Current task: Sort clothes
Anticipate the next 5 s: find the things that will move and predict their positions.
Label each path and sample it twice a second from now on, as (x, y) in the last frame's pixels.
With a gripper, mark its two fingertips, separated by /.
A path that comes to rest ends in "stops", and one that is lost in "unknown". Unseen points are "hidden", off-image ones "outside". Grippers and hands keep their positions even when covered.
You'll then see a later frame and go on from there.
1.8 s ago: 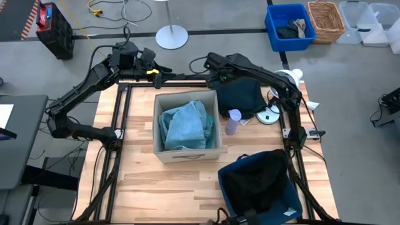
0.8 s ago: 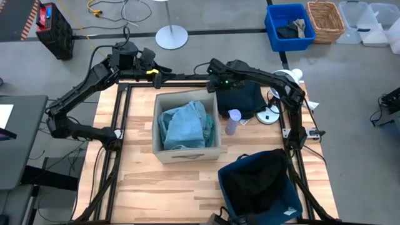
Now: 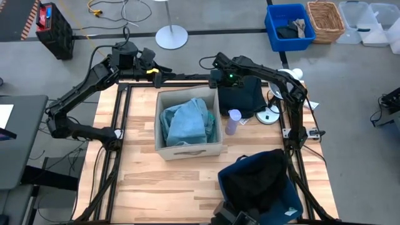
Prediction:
robot's right gripper: (219, 91)/(229, 90) (219, 85)/(229, 85) (222, 84)/(232, 86) (217, 90)/(228, 91) (219, 94)/(228, 94) (224, 96)/(224, 96) (223, 88)/(226, 88) (220, 90)/(230, 91) (218, 95)/(227, 95) (220, 95)/(221, 95) (221, 85)/(221, 85)

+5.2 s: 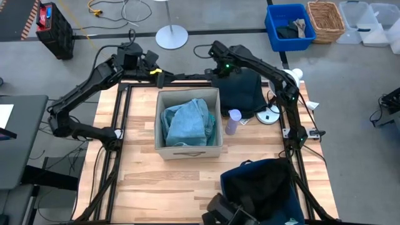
robot's left gripper: (173, 75)/(177, 78) (185, 75)/(188, 77) (183, 78)/(187, 81) (174, 72)/(179, 75) (171, 76)/(176, 80) (167, 78)/(172, 82) (167, 78)/(172, 83) (168, 82)/(172, 86) (167, 85)/(171, 91) (169, 94)/(171, 100) (169, 94)/(171, 101)
robot's right gripper: (218, 78)/(218, 78) (209, 65)/(214, 64) (200, 74)/(206, 71) (189, 72)/(194, 68) (209, 76)/(216, 73) (216, 75)/(223, 74) (214, 81)/(221, 80) (217, 82)/(228, 81) (214, 78)/(225, 80) (221, 77)/(231, 82) (222, 79)/(231, 85)

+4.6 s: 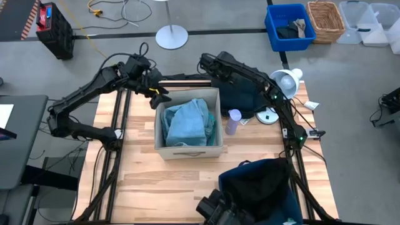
robot's left gripper: (168, 93)/(171, 100) (169, 94)/(171, 101) (169, 95)/(170, 102) (168, 96)/(170, 103) (169, 94)/(171, 100) (170, 88)/(174, 93) (171, 86)/(175, 92) (172, 85)/(176, 89) stops
robot's right gripper: (223, 77)/(233, 83) (222, 80)/(231, 85) (222, 88)/(233, 88) (227, 73)/(239, 71) (240, 66)/(249, 56) (252, 91)/(261, 80) (253, 118)/(255, 105) (247, 118)/(248, 107) (242, 111)/(242, 100) (241, 112)/(241, 101) (236, 115)/(236, 104)

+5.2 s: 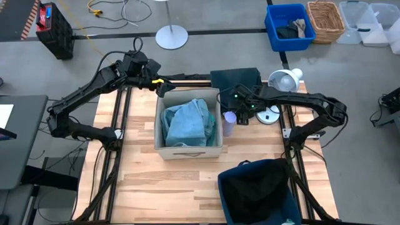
robot's left gripper: (171, 83)/(175, 87) (171, 83)/(175, 87) (171, 83)/(175, 87) (171, 84)/(175, 87) (171, 84)/(175, 87) (171, 83)/(175, 87) (171, 83)/(175, 87) (171, 83)/(175, 87) (172, 82)/(176, 85) (171, 77)/(176, 81) (179, 72)/(183, 77)
robot's right gripper: (234, 114)/(235, 103) (239, 111)/(239, 100) (238, 110)/(239, 100) (238, 110)/(239, 99) (243, 110)/(245, 100) (242, 109)/(244, 99) (243, 109)/(245, 101) (245, 101)/(245, 101) (241, 88)/(241, 88) (235, 72)/(236, 72) (236, 60)/(236, 60)

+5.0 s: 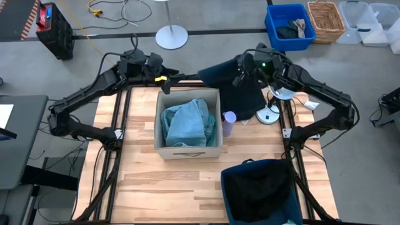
robot's left gripper: (179, 72)/(183, 77) (182, 72)/(186, 78) (186, 69)/(193, 78) (192, 74)/(198, 84) (199, 77)/(205, 87) (205, 76)/(211, 86) (208, 76)/(213, 84) (208, 76)/(212, 82) (209, 78)/(210, 79) (210, 70)/(210, 71) (212, 71)/(213, 72)
robot's right gripper: (236, 60)/(236, 60) (235, 51)/(235, 51) (234, 52)/(234, 52) (235, 55)/(235, 55) (235, 55)/(235, 55) (236, 56)/(236, 56) (236, 56)/(236, 56) (235, 58)/(235, 58) (232, 59)/(232, 59) (235, 52)/(239, 46) (239, 65)/(245, 52)

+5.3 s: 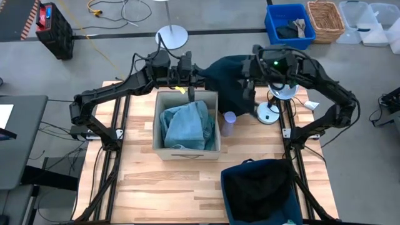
dark teal garment: (231, 84) (230, 88) (242, 79) (262, 79) (280, 93) (287, 121) (304, 155) (323, 186) (283, 194) (250, 195) (244, 194)
robot's left gripper: (214, 74)/(214, 75) (213, 69)/(214, 72) (202, 55)/(207, 66) (192, 54)/(197, 65) (184, 57)/(188, 68) (183, 65)/(186, 76) (184, 67)/(186, 78) (184, 65)/(188, 74) (182, 64)/(188, 70) (172, 67)/(176, 75) (156, 76)/(158, 85)
robot's right gripper: (231, 79)/(234, 66) (229, 73)/(229, 72) (257, 45)/(257, 44) (293, 17)/(294, 16) (322, 26)/(322, 25) (326, 59)/(325, 59) (342, 127)/(340, 126) (358, 160)/(356, 159) (301, 191)/(300, 189) (260, 204)/(260, 203) (263, 203)/(263, 202)

